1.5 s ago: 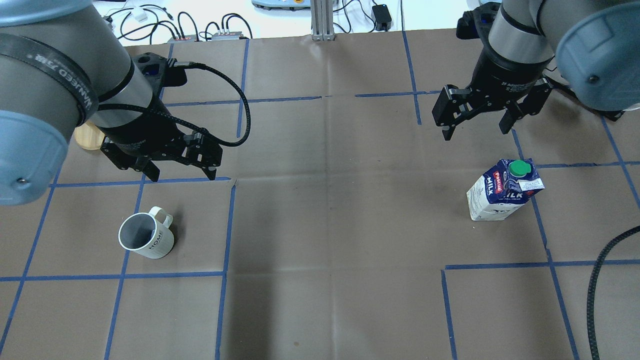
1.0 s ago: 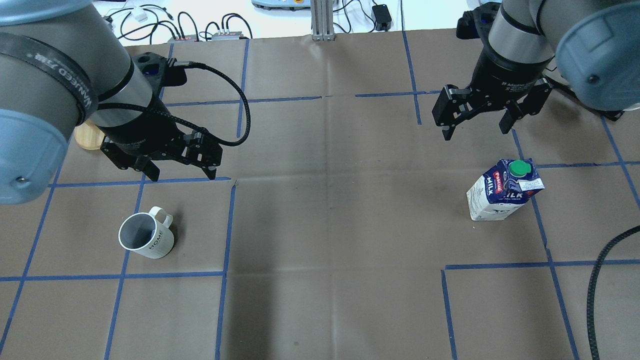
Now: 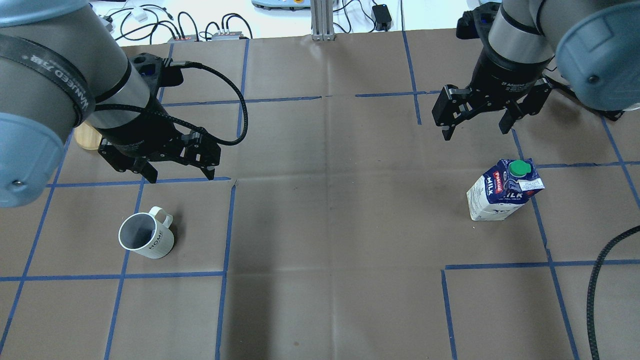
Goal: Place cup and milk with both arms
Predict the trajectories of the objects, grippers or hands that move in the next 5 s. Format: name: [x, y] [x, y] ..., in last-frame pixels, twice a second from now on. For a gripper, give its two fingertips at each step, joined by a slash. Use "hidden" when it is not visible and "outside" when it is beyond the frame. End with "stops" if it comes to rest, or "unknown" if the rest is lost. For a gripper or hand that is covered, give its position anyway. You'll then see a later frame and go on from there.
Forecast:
white mug: [147, 233] [147, 233] [147, 233] [147, 233] [147, 233] [147, 233] [147, 233] [147, 233] [148, 232] [163, 210] [213, 178]
robot's left gripper: [157, 178]/[210, 175] [157, 183]/[209, 181] [157, 186]/[209, 184] [137, 201]/[184, 203] [101, 211]/[142, 214] [94, 226]/[133, 228] [98, 228]/[136, 230] [110, 233]/[139, 235] [127, 235]/[129, 235] [152, 201]/[154, 201] [221, 160]/[222, 160]

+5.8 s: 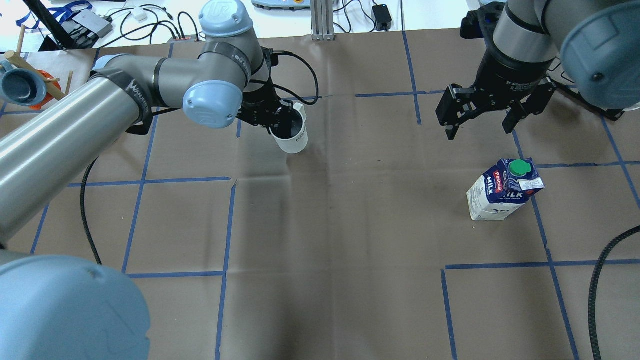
white mug: [291, 129] [297, 127] [303, 126] stops
robot's left gripper: [278, 127]/[279, 126] [286, 124]/[288, 124] [288, 127]/[289, 127] [280, 131]/[292, 128] [251, 122]/[286, 116] [217, 127]/[260, 123] [151, 163]/[203, 161] [136, 198]/[189, 202] [134, 206]/[187, 210] [123, 208]/[178, 211] [121, 210]/[176, 212]
robot's right gripper: [452, 134]/[504, 129] [452, 135]/[504, 129] [453, 134]/[505, 129] [455, 134]/[508, 128] [495, 143]/[550, 141] [532, 150]/[585, 150] [515, 146]/[564, 146] [494, 159]/[538, 159] [491, 177]/[533, 177] [497, 181]/[529, 180] [506, 173]/[525, 173]

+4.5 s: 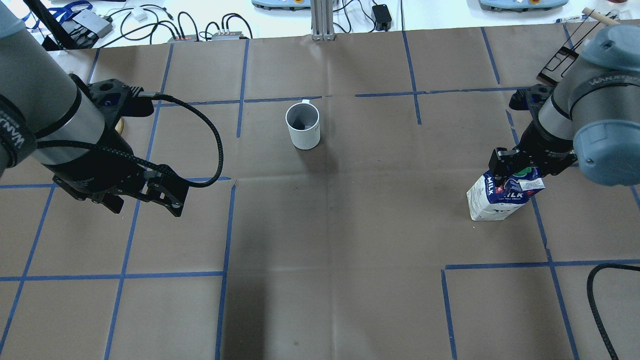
blue and white milk carton: [503, 191] [507, 182] [473, 150] [435, 116] [387, 99] [345, 106] [341, 112] stops
robot's right gripper: [497, 181]/[529, 180] [507, 172]/[526, 171] [516, 136]/[536, 135] [465, 94]/[484, 93] [370, 81]/[388, 80] [338, 95]/[354, 95] [330, 101]/[353, 100] [333, 87]/[374, 85] [387, 94]/[437, 89] [458, 135]/[515, 133] [462, 136]/[520, 135]

